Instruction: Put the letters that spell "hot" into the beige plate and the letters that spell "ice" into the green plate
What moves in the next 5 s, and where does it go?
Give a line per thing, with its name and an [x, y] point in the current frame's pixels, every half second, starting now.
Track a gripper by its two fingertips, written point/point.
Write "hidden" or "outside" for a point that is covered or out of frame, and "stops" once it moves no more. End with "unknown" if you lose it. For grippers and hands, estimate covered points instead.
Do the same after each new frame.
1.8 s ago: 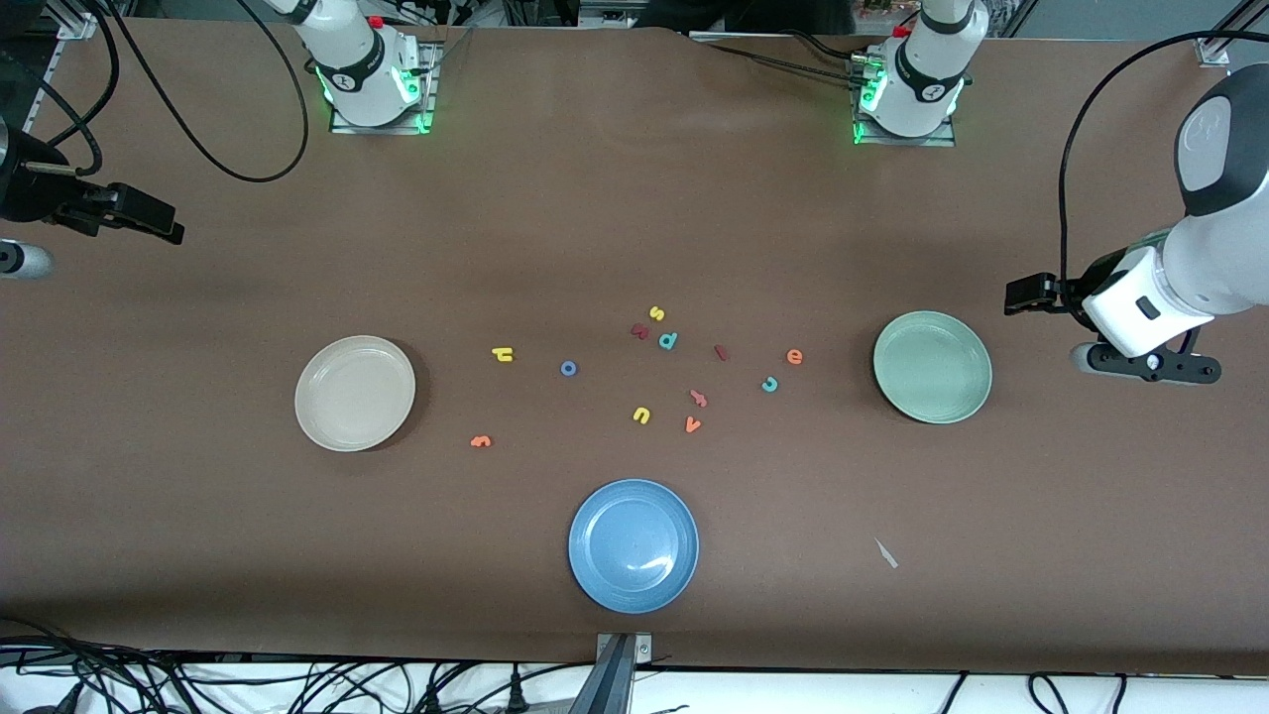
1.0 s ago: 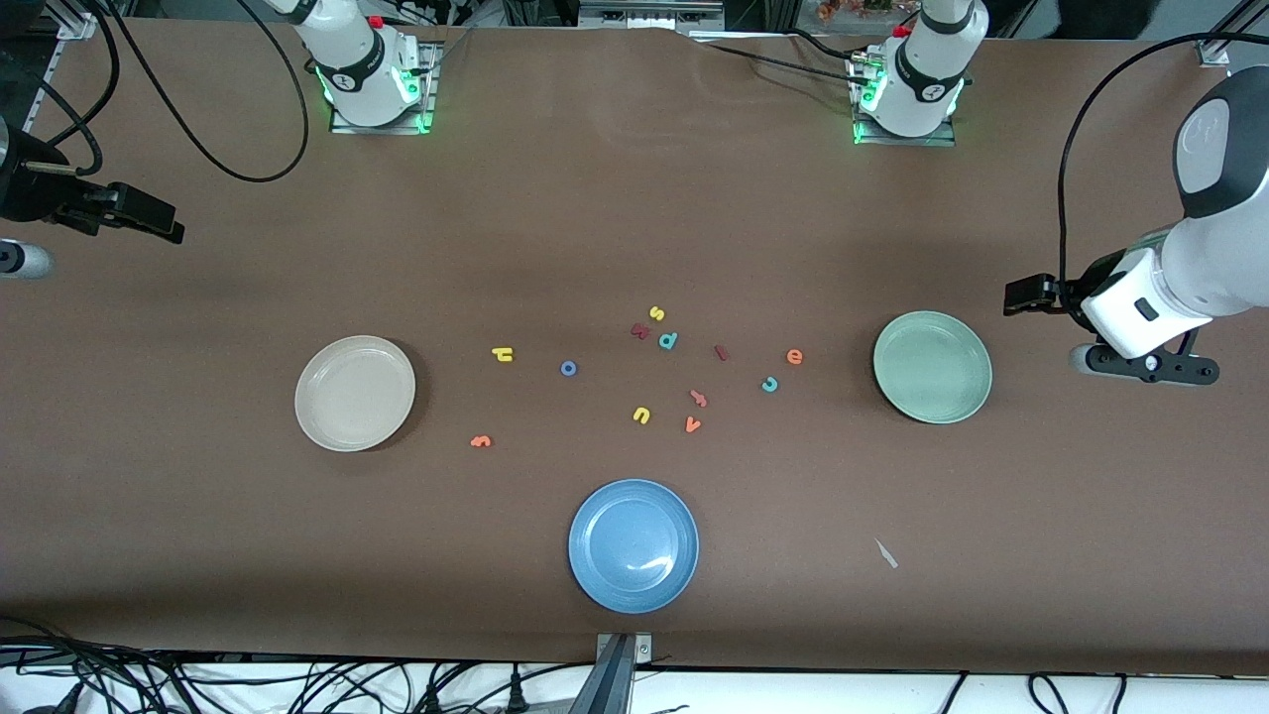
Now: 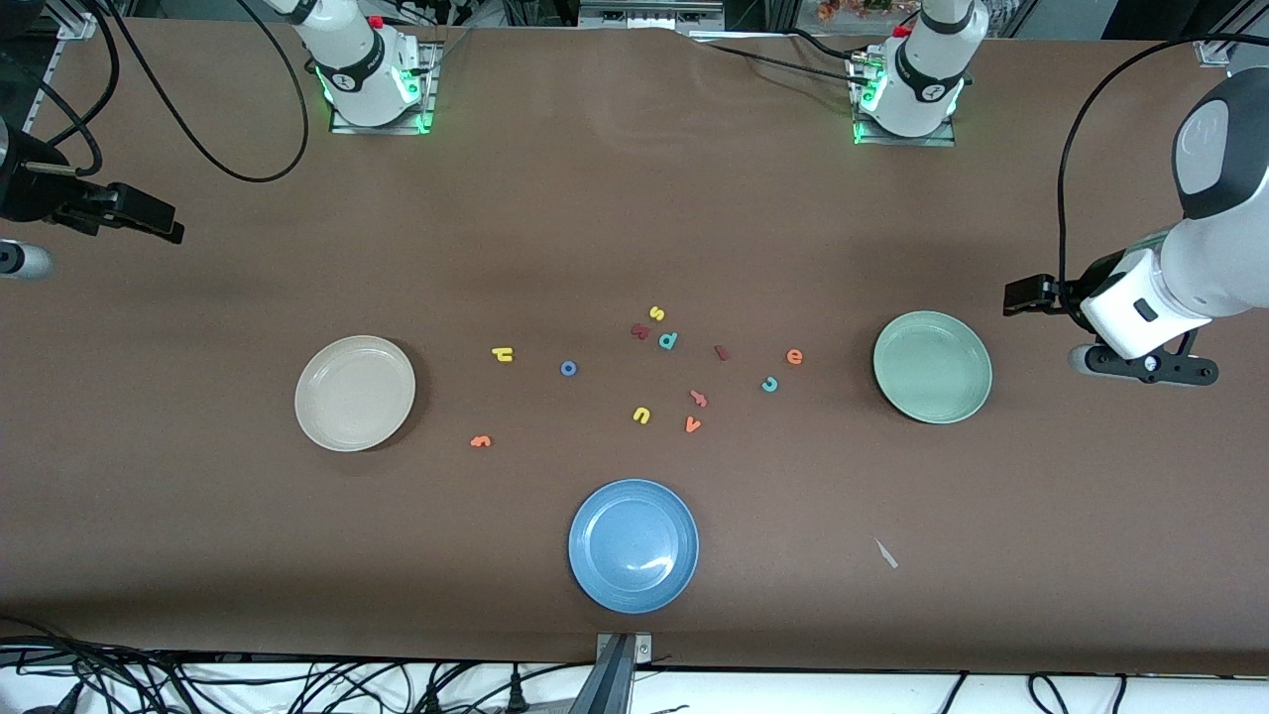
robot's left gripper: [1007, 308]/[1078, 317] [1007, 308]/[1077, 317] [1007, 308]/[1077, 317] [1000, 307]/[1070, 317] [953, 304]/[1022, 310] [851, 322]/[911, 319] [793, 342]/[843, 333] [774, 356]/[812, 348] [772, 353]/[801, 347] [782, 354]/[795, 352] [815, 348]/[829, 346]
robot's right gripper: [101, 228]/[178, 236] [101, 228]/[178, 236] [101, 229]/[178, 236] [98, 229]/[174, 237] [107, 252]/[183, 259] [177, 303]/[251, 308] [262, 353]/[331, 357] [317, 365]/[385, 363] [380, 376]/[439, 387] [449, 380]/[503, 393] [450, 368]/[501, 378]

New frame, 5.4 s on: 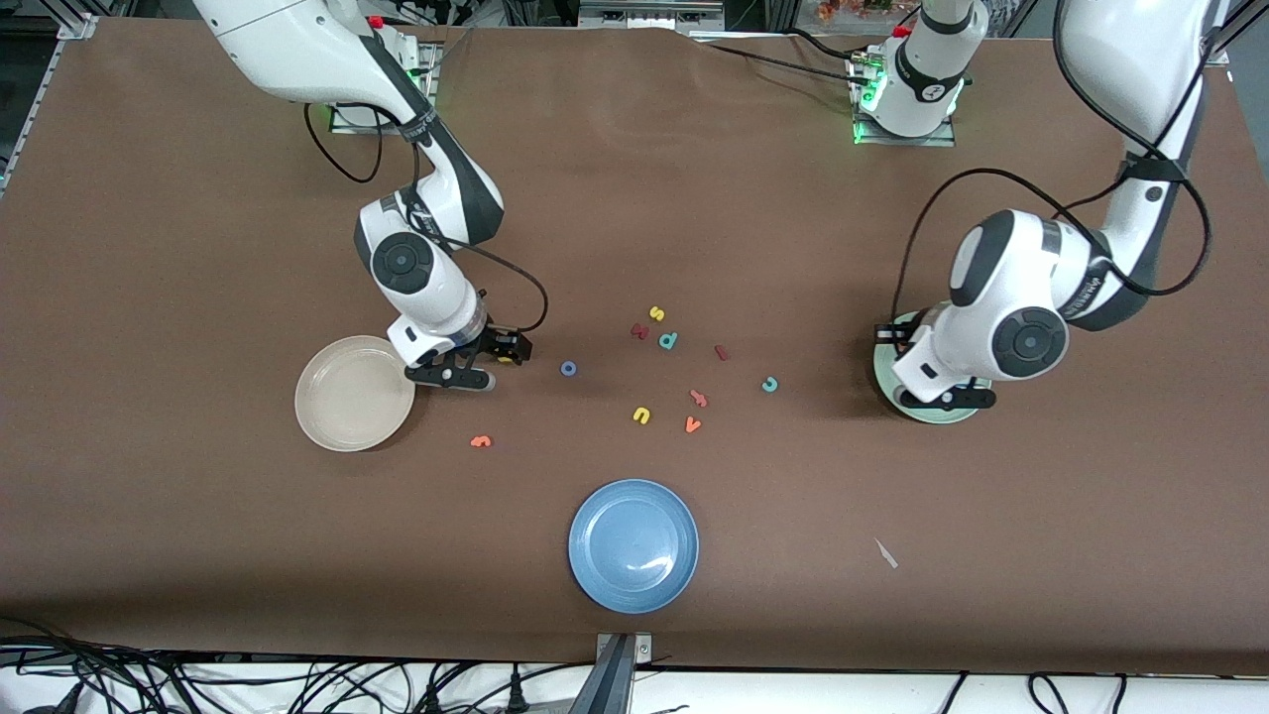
yellow letter h: hidden hidden [504, 355] [504, 355] [504, 355] [494, 356] [457, 357] [381, 358] hidden hidden hidden
robot's left gripper: [895, 332]/[911, 332] [914, 336]/[928, 336] [898, 339]/[944, 341] [893, 341]/[947, 343] [893, 345]/[948, 348] [892, 348]/[948, 351] [855, 347]/[913, 343] [799, 365]/[853, 348] [757, 389]/[804, 366] [750, 397]/[792, 374] [751, 394]/[788, 373]
robot's right gripper: [466, 354]/[517, 360] [466, 354]/[517, 355] [476, 354]/[523, 355] [483, 356]/[519, 356] [488, 357]/[516, 357] [493, 358]/[512, 358] [438, 364]/[459, 364] [336, 366]/[359, 365] [326, 363]/[361, 361] [351, 358]/[389, 360] [437, 386]/[475, 390]

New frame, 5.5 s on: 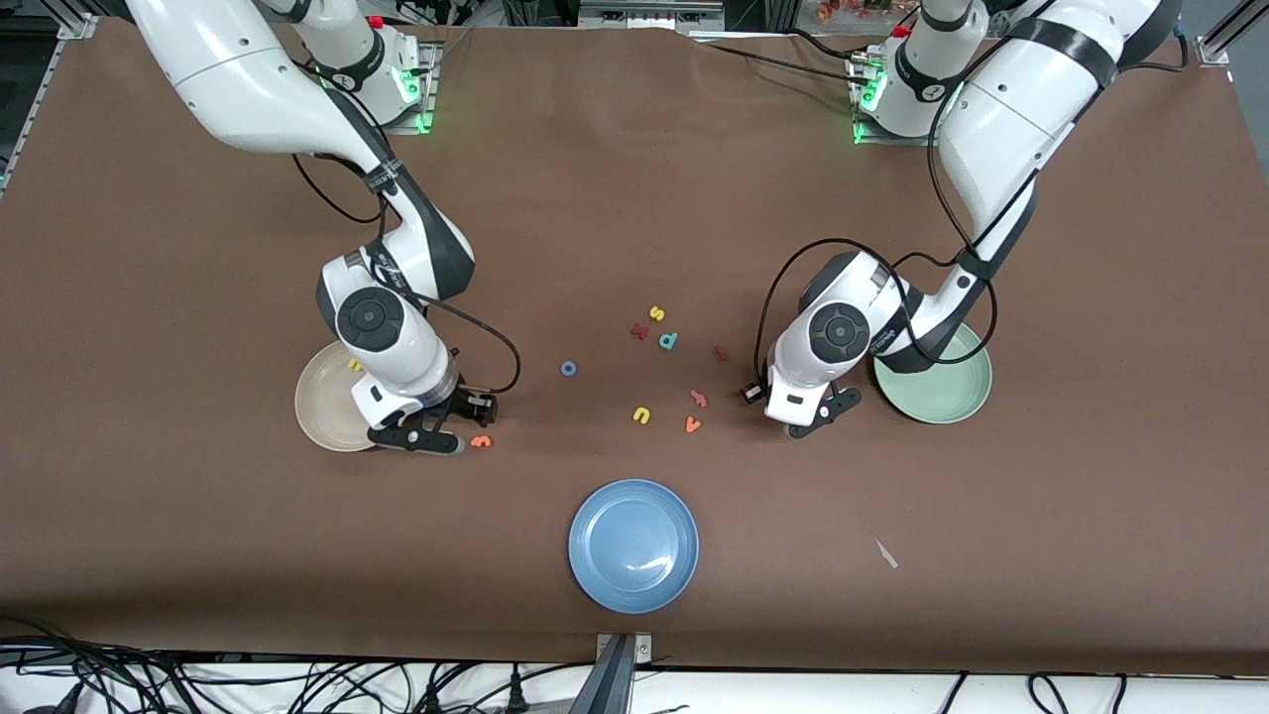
robot's left gripper: [758, 389]/[770, 382] [792, 376]/[804, 371] [903, 354]/[918, 353] [907, 357]/[922, 357] [893, 360]/[937, 360] [829, 350]/[885, 338] [738, 358]/[784, 334] [720, 361]/[758, 335] [711, 360]/[742, 336] [717, 354]/[727, 346] [734, 354]/[738, 351]
robot's right gripper: [445, 417]/[482, 422] [446, 437]/[482, 443] [461, 440]/[496, 447] [462, 440]/[494, 446] [468, 445]/[493, 450] [468, 445]/[495, 450] [470, 446]/[493, 451] [473, 448]/[485, 451] [470, 445]/[491, 450] [471, 435]/[496, 442] [486, 414]/[512, 423]

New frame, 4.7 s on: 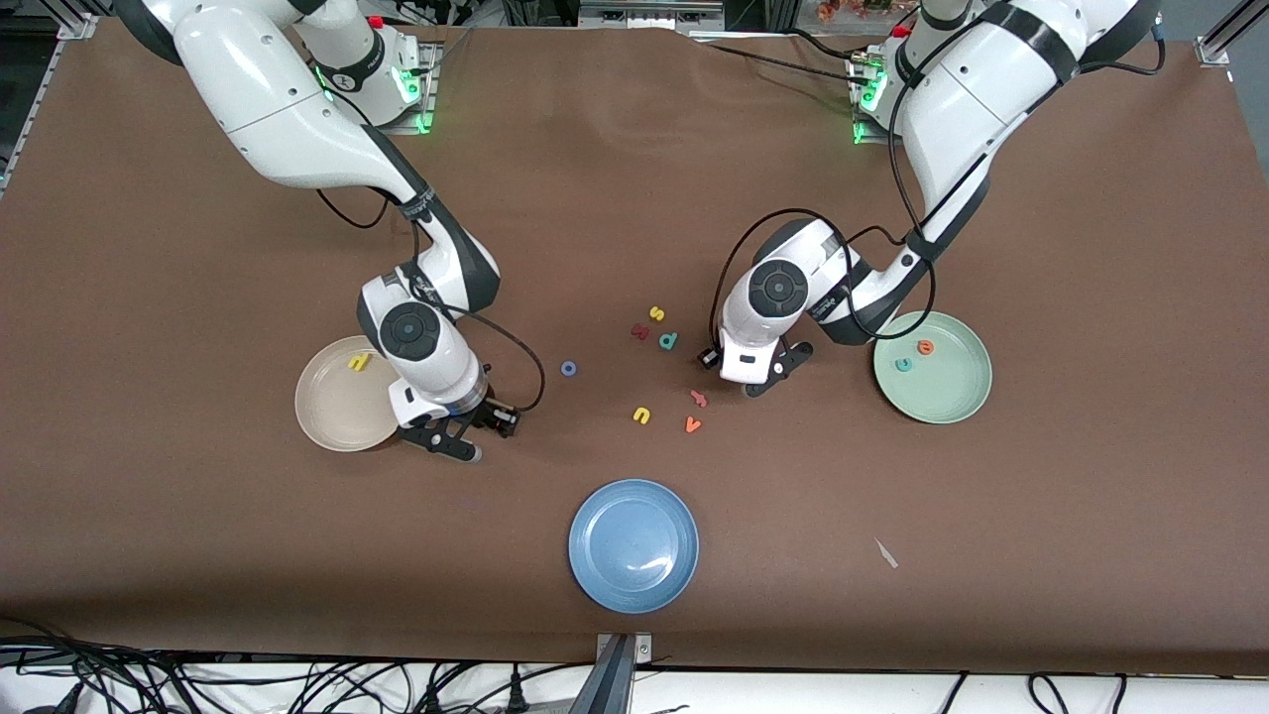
orange letter t: hidden [492, 420] [492, 421] [490, 422] [489, 423] [488, 424] [487, 424] [466, 419] [438, 413] [385, 406] [332, 399]
robot's left gripper: [719, 352]/[725, 348] [765, 354]/[768, 352] [900, 341]/[904, 340] [939, 353]/[943, 353] [958, 368]/[967, 369] [944, 371]/[992, 373] [941, 369]/[997, 371] [941, 370]/[998, 372] [950, 371]/[1010, 373] [953, 374]/[1012, 375] [975, 377]/[1037, 376]
robot's right gripper: [479, 424]/[505, 432] [486, 413]/[512, 422] [483, 415]/[509, 423] [480, 417]/[504, 424] [480, 418]/[503, 424] [481, 419]/[501, 424] [485, 420]/[496, 424] [482, 420]/[492, 423] [428, 403]/[440, 404] [324, 391]/[338, 392] [335, 380]/[368, 383]

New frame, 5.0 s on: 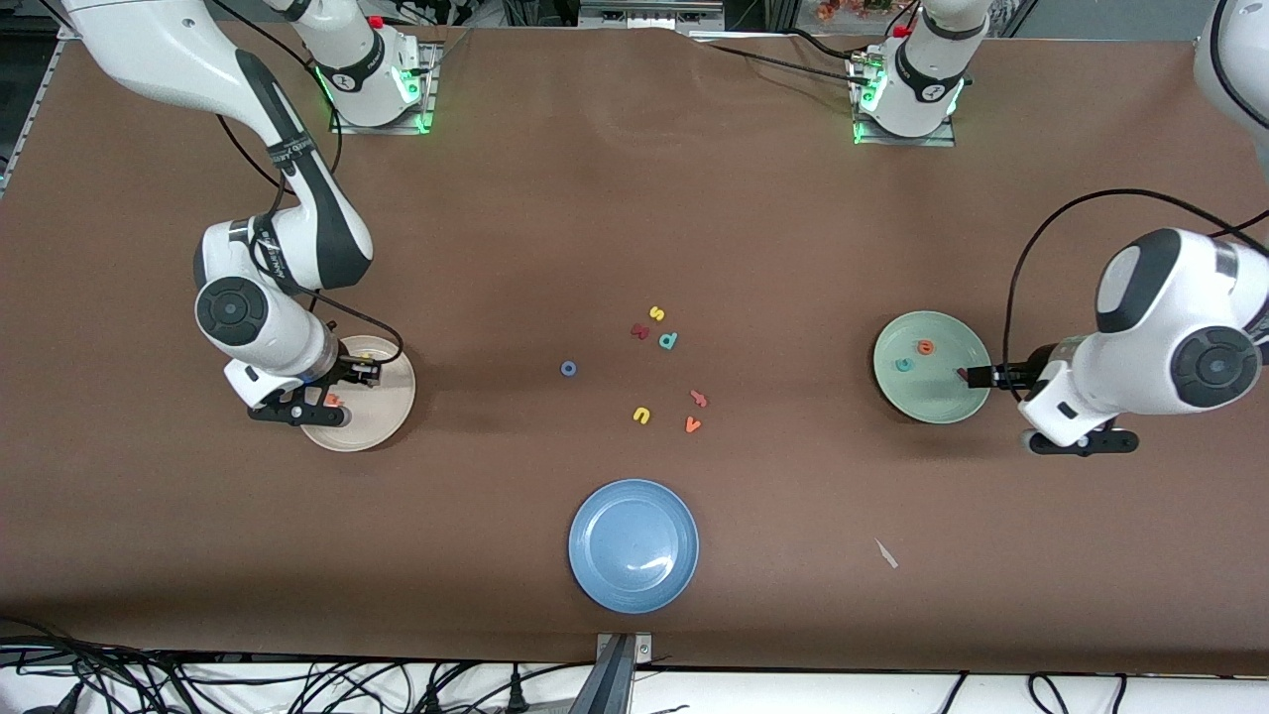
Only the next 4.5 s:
blue letter o: [567, 367] hidden hidden hidden hidden hidden hidden hidden hidden [379, 375]
robot's left gripper: [976, 377]/[1038, 376] [1033, 332]/[1108, 325] [1060, 311]/[1134, 300] [1058, 310]/[1132, 300] [1057, 309]/[1131, 300] [1057, 307]/[1131, 299] [1057, 306]/[1132, 298] [1061, 305]/[1135, 297] [1065, 304]/[1139, 297] [1070, 312]/[1144, 304]
robot's right gripper: [336, 380]/[369, 383] [431, 368]/[463, 378] [515, 373]/[546, 390] [551, 372]/[583, 391] [548, 364]/[580, 383] [552, 364]/[581, 381] [556, 367]/[576, 379] [555, 371]/[567, 378] [464, 376]/[478, 381] [366, 368]/[382, 371]

